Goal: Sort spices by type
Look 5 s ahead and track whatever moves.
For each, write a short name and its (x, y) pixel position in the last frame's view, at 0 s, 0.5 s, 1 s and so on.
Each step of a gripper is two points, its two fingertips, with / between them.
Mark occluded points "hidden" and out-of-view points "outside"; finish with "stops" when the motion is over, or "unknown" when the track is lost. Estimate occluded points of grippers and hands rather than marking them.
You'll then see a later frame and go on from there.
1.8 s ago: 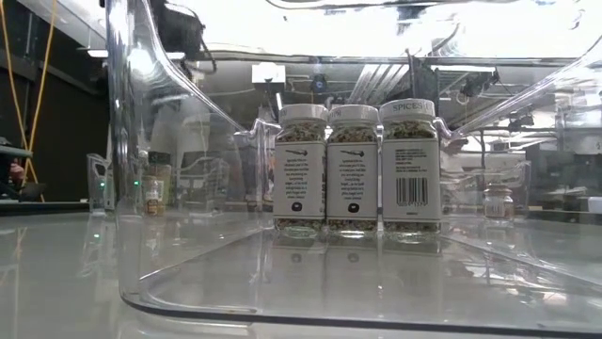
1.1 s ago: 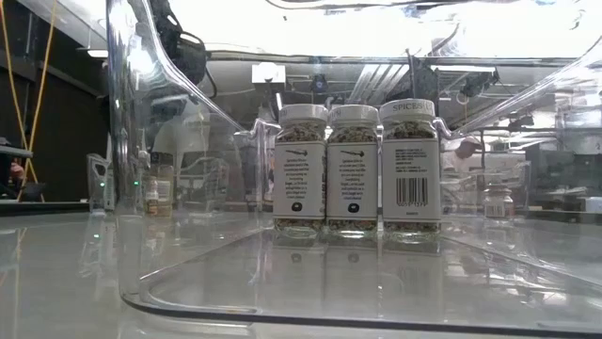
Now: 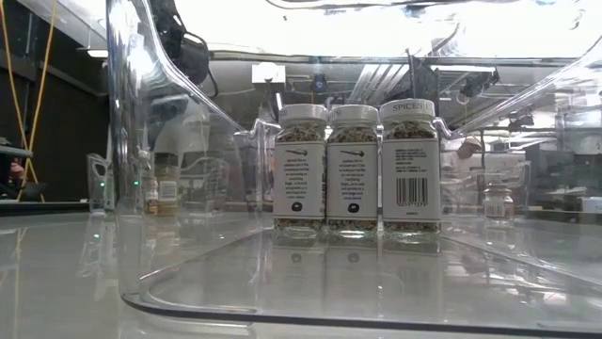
bagel seasoning jar with white lid: (115, 177) (115, 177) (115, 177) (115, 177) (147, 119) (229, 38) (245, 70) (262, 102) (276, 130) (278, 137) (304, 160)
robot's left gripper: (123, 148)/(143, 150) (111, 157)/(130, 160) (119, 159)/(135, 162) (117, 157)/(125, 158) (130, 103)/(140, 98) (205, 18)/outside outside (272, 62)/(260, 48) (277, 95)/(263, 87) (283, 96)/(267, 85) (274, 83)/(254, 64)
robot's right gripper: (412, 7)/(412, 7) (410, 6)/(410, 6) (400, 2)/(400, 2) (392, 1)/(392, 1) outside outside outside stops

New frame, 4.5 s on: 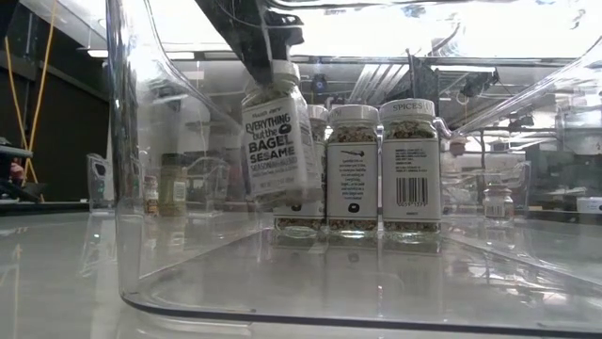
bagel seasoning jar with white lid: (278, 137) (304, 160) stops
clear plastic bin: (359, 162) (357, 162) (357, 162) (357, 162) (359, 162) (386, 163) (393, 163) (400, 164) stops
robot's left gripper: (284, 96)/(268, 84) (270, 78)/(249, 58) (205, 27)/(203, 14) (179, 177)/(179, 177) (222, 197)/(222, 197) (250, 180)/(250, 180) (200, 120)/(200, 120) (185, 17)/(185, 17) (135, 65)/(135, 64) (137, 142)/(151, 140) (133, 178)/(161, 179)
robot's right gripper: outside outside outside (379, 80)/(379, 80) (354, 128)/(354, 128) (337, 131)/(337, 131) (382, 71)/(382, 71) (409, 36)/(409, 36) (389, 64)/(389, 64) (397, 122)/(397, 122) (398, 142)/(398, 142)

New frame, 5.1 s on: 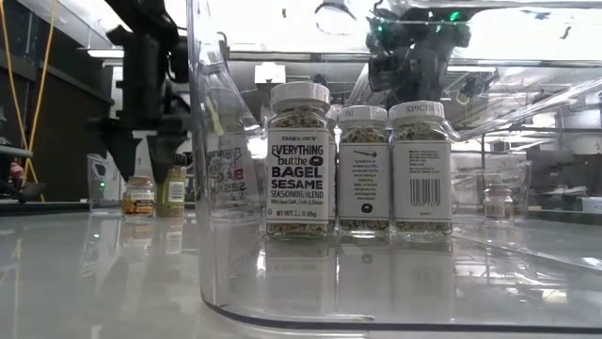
small orange spice jar: (139, 196) (139, 196) (149, 156) hidden hidden hidden hidden hidden hidden hidden hidden
robot's left gripper: (132, 181)/(159, 184) (132, 198)/(148, 201) (176, 117)/(186, 110) (198, 132)/(199, 131) (214, 165)/(211, 166) (210, 167)/(208, 167) (201, 165)/(198, 167) (199, 186)/(194, 188) (206, 187)/(202, 191) (211, 178)/(204, 186) (219, 125)/(224, 130)
robot's right gripper: (397, 142)/(397, 142) (380, 135)/(380, 135) (368, 129)/(368, 129) (357, 122)/(357, 122) (356, 120)/(356, 120) (355, 115)/(355, 115) (351, 114)/(351, 114) (343, 107)/(343, 107) (343, 107)/(343, 107) (343, 107)/(343, 107) (343, 112)/(343, 112)

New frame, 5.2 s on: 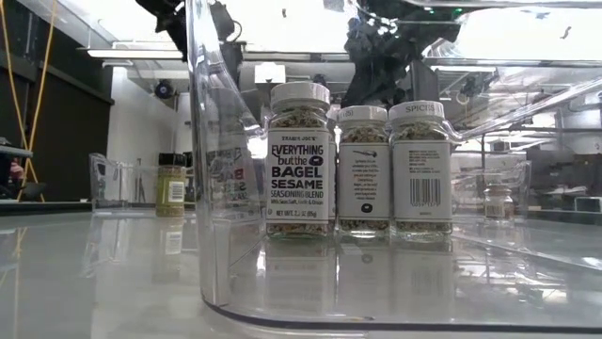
robot's left gripper: (229, 111)/(239, 106) (280, 77)/(288, 49) (282, 63)/(291, 33) (282, 64)/(291, 35) (282, 59)/(288, 28) (264, 60)/(270, 31) (218, 84)/(222, 57) (188, 103)/(189, 85) (236, 160)/(226, 156) (239, 202)/(232, 209) (229, 201)/(223, 206)
robot's right gripper: (344, 109)/(344, 109) (424, 130)/(424, 130) (493, 171)/(493, 171) (496, 181)/(496, 181) (453, 186)/(453, 186) (375, 193)/(375, 193) (270, 184)/(270, 184) (263, 117)/(263, 117) (339, 82)/(339, 82) (348, 83)/(348, 83) (349, 84)/(349, 84)

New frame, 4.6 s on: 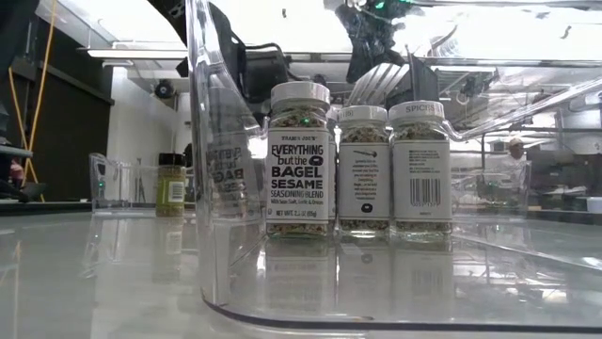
small glass spice jar: hidden hidden hidden (185, 156) (191, 183) (191, 191) stops
robot's left gripper: (238, 205)/(230, 212) (230, 200)/(225, 204) (219, 104)/(223, 106) (173, 157)/(177, 159) (188, 182)/(186, 185) (197, 181)/(192, 187) (198, 181)/(195, 187) (196, 183)/(191, 189) (196, 173)/(190, 181) (197, 146)/(201, 152) (168, 75)/(165, 55)

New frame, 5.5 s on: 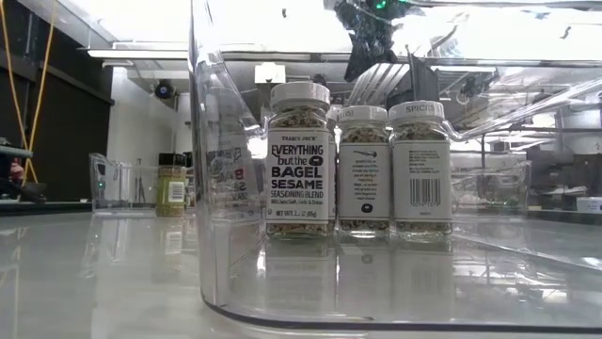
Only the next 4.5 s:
robot's left gripper: outside outside outside outside outside outside outside (194, 84)/(198, 85) (188, 122)/(191, 123) (167, 170)/(172, 172)

